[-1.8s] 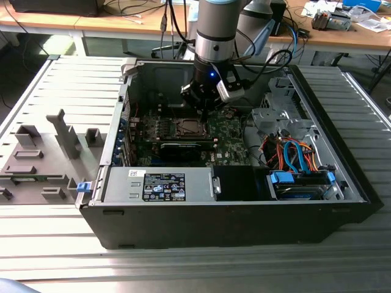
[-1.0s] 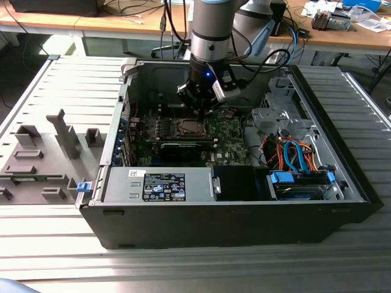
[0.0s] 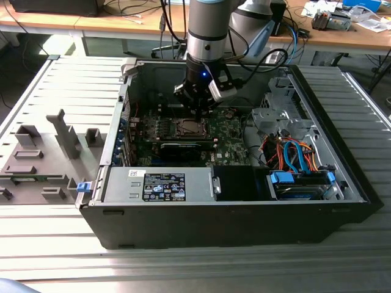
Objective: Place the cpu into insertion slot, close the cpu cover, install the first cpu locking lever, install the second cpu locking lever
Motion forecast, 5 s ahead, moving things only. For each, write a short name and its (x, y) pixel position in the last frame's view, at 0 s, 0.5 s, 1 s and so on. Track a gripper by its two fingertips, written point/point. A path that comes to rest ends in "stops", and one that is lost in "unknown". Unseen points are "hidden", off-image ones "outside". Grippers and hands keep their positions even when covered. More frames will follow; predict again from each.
gripper: (198, 121)/(198, 121) (197, 121)/(197, 121) (195, 121)/(195, 121) (194, 121)/(194, 121) (193, 121)/(193, 121) (192, 120)/(192, 120) (191, 120)/(191, 120) (191, 120)/(190, 120) (190, 120)/(189, 120) stops

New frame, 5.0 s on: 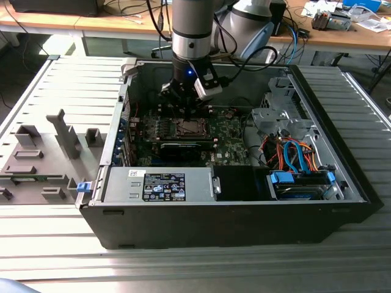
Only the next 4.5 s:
gripper: (187, 120)/(187, 120) (186, 120)/(186, 120) (186, 120)/(185, 120) (184, 120)/(184, 120) (183, 119)/(182, 119) (181, 119)/(181, 119) (180, 118)/(180, 118) stops

